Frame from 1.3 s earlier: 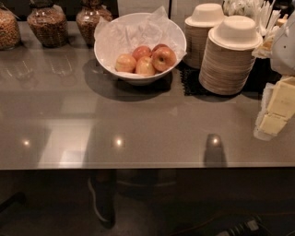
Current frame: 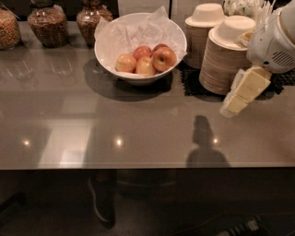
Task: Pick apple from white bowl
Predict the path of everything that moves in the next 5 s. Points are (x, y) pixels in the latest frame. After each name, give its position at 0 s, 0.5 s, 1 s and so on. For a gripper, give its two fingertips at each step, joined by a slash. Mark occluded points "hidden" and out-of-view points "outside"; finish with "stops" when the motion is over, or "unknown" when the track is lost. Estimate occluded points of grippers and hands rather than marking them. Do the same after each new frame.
robot gripper: (228, 115)/(225, 111) (205, 95)/(203, 90) (186, 78)/(185, 73) (170, 71)/(169, 66) (160, 70)/(159, 65) (155, 71)/(155, 65) (153, 70)/(155, 62) (154, 68)/(160, 53) (156, 69)/(164, 49) (156, 71)/(165, 50) (156, 72)/(165, 51)

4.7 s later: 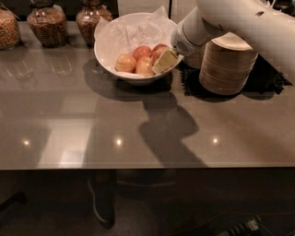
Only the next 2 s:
red apple: (164, 59) (164, 59) (164, 59) (164, 57) (163, 50)
robot gripper: (156, 72)/(165, 51) (156, 72)/(165, 52) (156, 72)/(165, 52) (156, 70)/(164, 51) (155, 64)/(164, 44)

